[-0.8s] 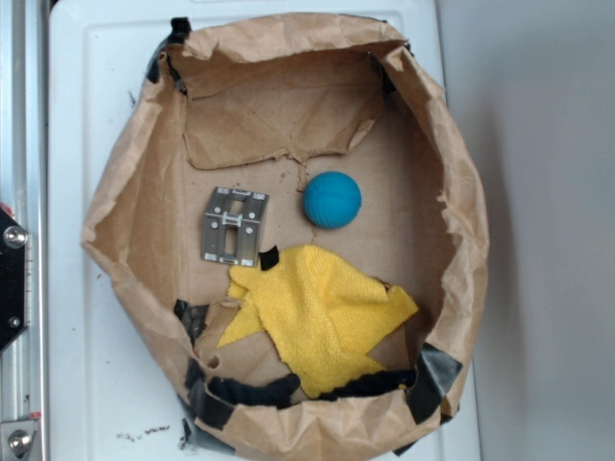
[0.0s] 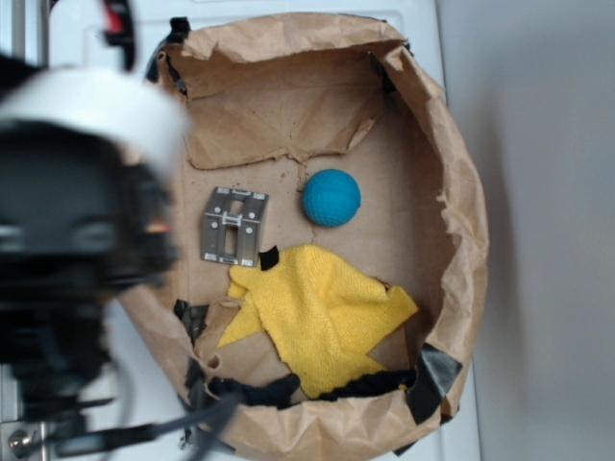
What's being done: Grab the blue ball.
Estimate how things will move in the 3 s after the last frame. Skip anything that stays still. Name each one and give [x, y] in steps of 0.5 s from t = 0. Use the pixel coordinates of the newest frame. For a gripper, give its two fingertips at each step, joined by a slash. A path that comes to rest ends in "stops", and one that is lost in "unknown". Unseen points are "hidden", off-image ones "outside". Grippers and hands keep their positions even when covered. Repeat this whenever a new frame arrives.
black robot gripper: [53, 341]/[58, 230] [230, 281]/[236, 172] [267, 268]/[273, 165] [303, 255]/[310, 158] [326, 248]/[333, 157] [328, 252]/[335, 164] [330, 256]/[337, 172]

